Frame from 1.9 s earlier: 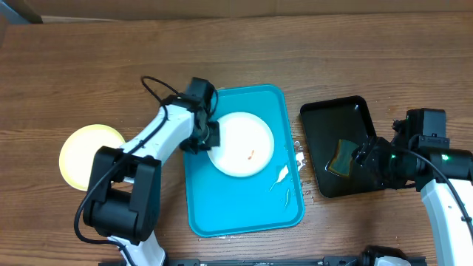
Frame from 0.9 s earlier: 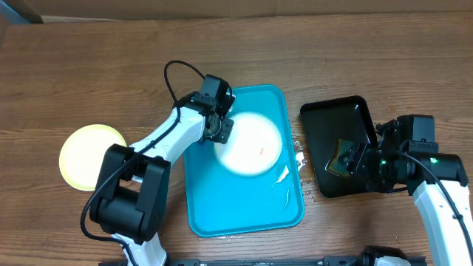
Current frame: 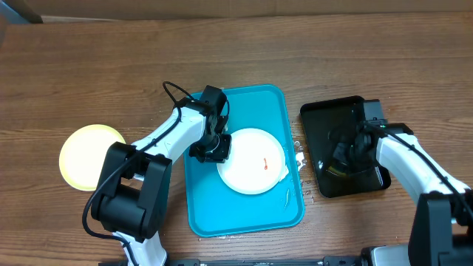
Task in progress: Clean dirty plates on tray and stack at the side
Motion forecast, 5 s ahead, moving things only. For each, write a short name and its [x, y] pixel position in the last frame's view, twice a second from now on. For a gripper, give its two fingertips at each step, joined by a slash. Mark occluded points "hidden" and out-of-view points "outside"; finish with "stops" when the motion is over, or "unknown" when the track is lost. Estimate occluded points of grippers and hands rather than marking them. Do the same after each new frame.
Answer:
white plate: [251, 161] [258, 159] [259, 159] [259, 159] [259, 159] [259, 159] [255, 157] [249, 156] [252, 158] [254, 160] [294, 128]
green and yellow sponge: [341, 160] [344, 167] [343, 168] [308, 152] [280, 146] [274, 162] [289, 156] [309, 146] [338, 145] [342, 156] [341, 156]
robot's left gripper: [216, 160]/[224, 161] [227, 156]/[228, 156] [228, 156]/[228, 156] [228, 156]/[228, 156] [229, 155]/[229, 155] [229, 156]/[229, 156] [226, 158]/[226, 158] [217, 157]/[218, 157] [222, 154]/[224, 154] [222, 157]/[223, 157] [273, 101]/[273, 101]
robot's right gripper: [343, 161]/[350, 164] [347, 159]/[358, 163] [351, 169]/[351, 170] [336, 146]/[336, 146] [269, 149]/[269, 149] [275, 159]/[275, 159] [297, 158]/[297, 158] [320, 142]/[320, 142] [356, 142]/[356, 142] [351, 138]/[370, 149] [377, 138]/[395, 154]

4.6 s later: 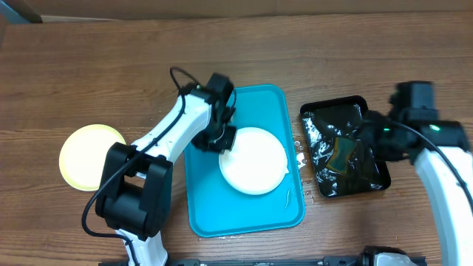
white plate: [253, 160] [304, 119] [344, 88] [338, 92] [335, 92] [333, 96] [322, 103] [186, 99] [84, 132] [89, 146] [93, 157]
robot's left gripper: [223, 151]/[223, 151] [288, 97]/[288, 97] [315, 85]/[315, 85] [317, 81]/[317, 81] [316, 79]/[316, 80] [313, 85]/[313, 85] [291, 98]/[291, 98] [141, 103]/[141, 103] [55, 160]/[55, 160] [68, 183]/[73, 171] [114, 116]/[126, 110]
robot's right gripper: [360, 132]/[379, 145] [376, 139]/[395, 155] [376, 142]/[395, 158] [376, 143]/[395, 158] [375, 143]/[394, 159] [375, 145]/[394, 160] [375, 147]/[394, 162] [374, 147]/[394, 162] [374, 148]/[394, 163] [374, 148]/[394, 163] [363, 146]/[386, 159]

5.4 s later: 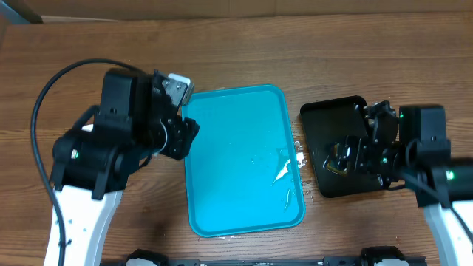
robot's left gripper: [175, 123]/[196, 130] [140, 130]/[187, 140] [146, 125]/[192, 135] [155, 122]/[198, 130] [165, 122]/[205, 130] [171, 127]/[208, 133] [173, 128]/[210, 135] [156, 111]/[200, 121] [114, 129]/[161, 127] [116, 154]/[158, 150] [127, 154]/[166, 150]
robot's right gripper: [330, 150]/[360, 152] [322, 154]/[358, 149] [320, 150]/[356, 147] [347, 154]/[391, 141] [335, 159]/[375, 147] [330, 157]/[368, 146] stops

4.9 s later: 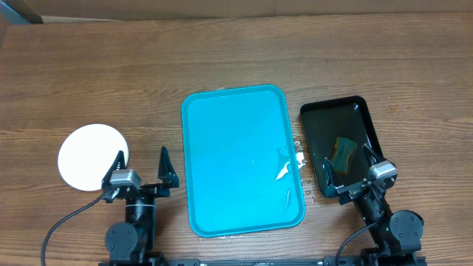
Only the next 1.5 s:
robot's left gripper: [123, 152]/[163, 148] [131, 158]/[168, 154] stops

